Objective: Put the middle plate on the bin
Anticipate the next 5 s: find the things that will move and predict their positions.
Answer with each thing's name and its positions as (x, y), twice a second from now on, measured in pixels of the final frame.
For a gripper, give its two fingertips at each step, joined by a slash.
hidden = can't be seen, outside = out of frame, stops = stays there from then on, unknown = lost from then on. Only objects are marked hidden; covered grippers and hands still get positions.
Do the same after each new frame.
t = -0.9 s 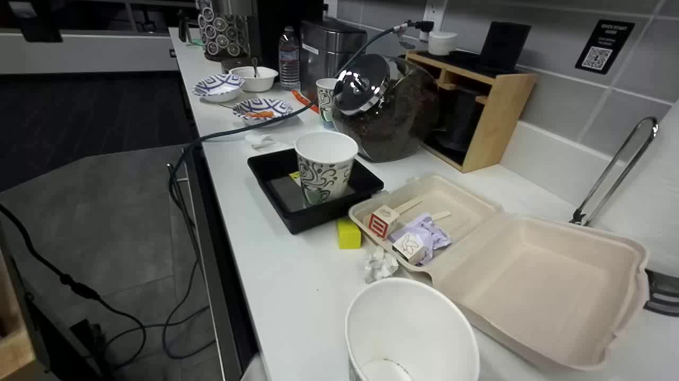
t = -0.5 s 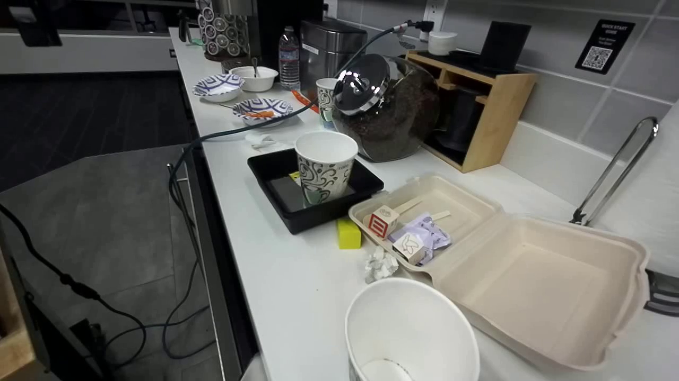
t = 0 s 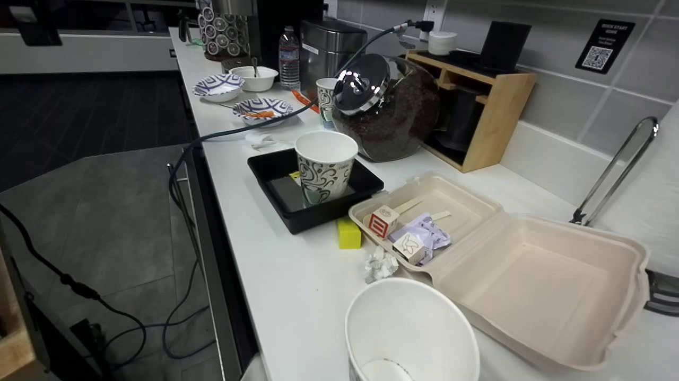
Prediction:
blue patterned paper plate: (219, 87) (219, 87) (219, 87) (219, 87) (219, 87) (219, 87) (216, 85) (212, 65) (210, 41) hidden hidden
gripper: (45, 48)/(55, 48) (137, 31)/(125, 26) (172, 50)/(148, 36) (181, 55)/(161, 36) (205, 76)/(193, 52) (219, 99)/(210, 75) (225, 101)/(221, 89) (226, 94)/(226, 93) (217, 30)/(217, 30) (239, 8)/(239, 7) outside

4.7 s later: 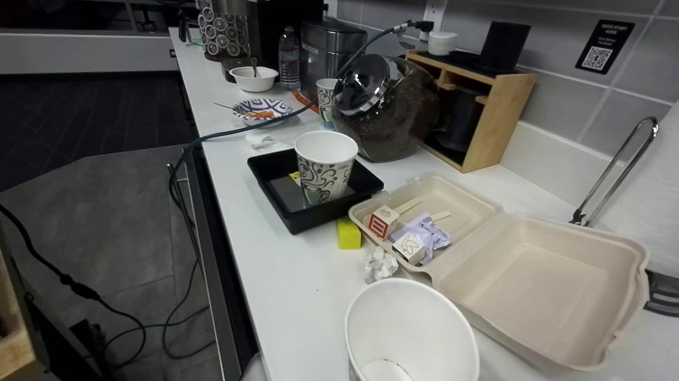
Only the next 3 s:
gripper: (261, 1)/(261, 0) (317, 4)/(317, 4) outside outside (323, 10)/(323, 10) (321, 14)/(324, 10) outside

